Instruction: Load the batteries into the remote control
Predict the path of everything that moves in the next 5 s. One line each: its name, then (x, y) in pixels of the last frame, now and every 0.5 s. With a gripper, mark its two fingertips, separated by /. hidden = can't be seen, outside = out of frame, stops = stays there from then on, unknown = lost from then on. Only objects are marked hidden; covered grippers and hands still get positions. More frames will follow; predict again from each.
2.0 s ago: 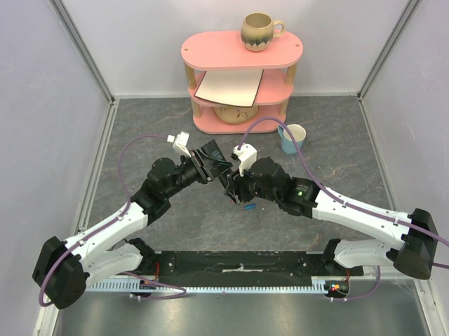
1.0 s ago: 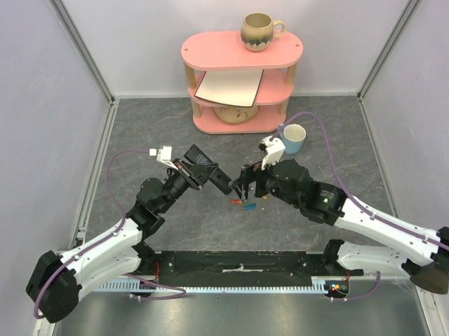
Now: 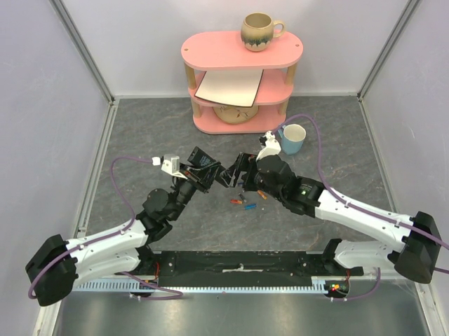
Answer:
black remote control: (210, 168) (209, 169) (206, 177) (201, 186) (203, 187) (203, 185) stops
robot's left gripper: (216, 160)/(219, 161) (216, 161)/(219, 162) (209, 171)/(212, 171) (204, 180)/(206, 180) (206, 179)/(208, 179) (206, 178)/(208, 178) (207, 176)/(209, 176) stops
robot's right gripper: (223, 173)/(242, 175) (221, 169)/(239, 173) (235, 180)/(255, 182) (242, 183)/(262, 184) (237, 189)/(256, 189) (225, 190)/(243, 189) (217, 184)/(234, 185) (215, 185)/(231, 186) (214, 185)/(230, 186) (215, 185)/(230, 187) (213, 184)/(226, 186)

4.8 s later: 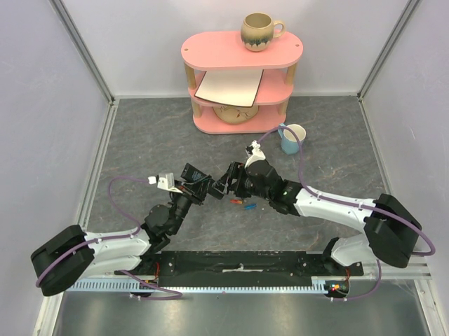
black remote control: (203, 181) (202, 183) (202, 183) (203, 183) (201, 183) (201, 183) (197, 176) (196, 172) stops
robot's left gripper: (207, 174)/(210, 175) (207, 175)/(210, 176) (207, 177)/(210, 177) (207, 176)/(210, 177) (206, 176)/(209, 177) (206, 176)/(209, 177) (200, 166)/(203, 167) (198, 164)/(201, 164) (203, 164)/(207, 165) stops
robot's right gripper: (214, 185)/(229, 187) (213, 186)/(224, 187) (214, 187)/(222, 188) (213, 187)/(222, 188) (214, 187)/(222, 189) (214, 188)/(222, 189) (228, 198)/(237, 200) (227, 186)/(244, 189) (211, 170)/(228, 172) (209, 171)/(226, 173) (213, 177)/(227, 179)

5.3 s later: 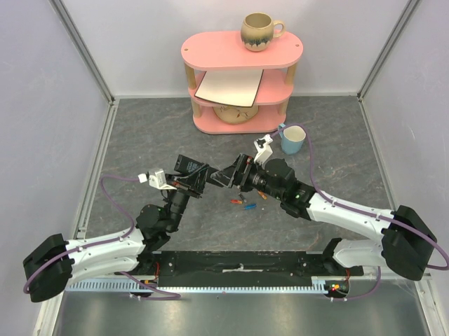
black remote control: (200, 171) (201, 171) (201, 171) (201, 171) (201, 171) (200, 169) (197, 168) stops
robot's left gripper: (204, 163)/(207, 163) (206, 163)/(209, 164) (206, 163)/(209, 164) (206, 163)/(209, 164) (206, 163)/(209, 164) (204, 162)/(207, 162) (201, 159)/(204, 160) (201, 161)/(204, 162) (200, 162)/(203, 162) (195, 159)/(197, 159) (198, 160)/(200, 160)

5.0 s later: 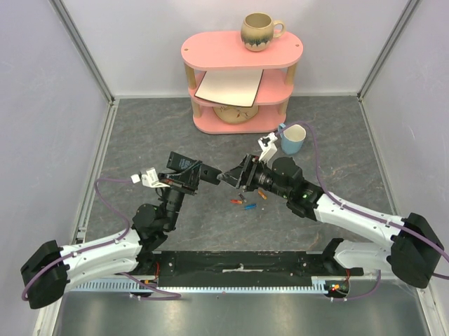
robot's left gripper: (197, 160)/(200, 160) (205, 162)/(208, 162) (207, 161)/(209, 162) (206, 161)/(209, 162) (207, 161)/(209, 162) (206, 161)/(209, 161) (204, 160)/(207, 161) (204, 160)/(207, 161) (201, 159)/(204, 159) (207, 160)/(210, 160) (208, 160)/(211, 160)

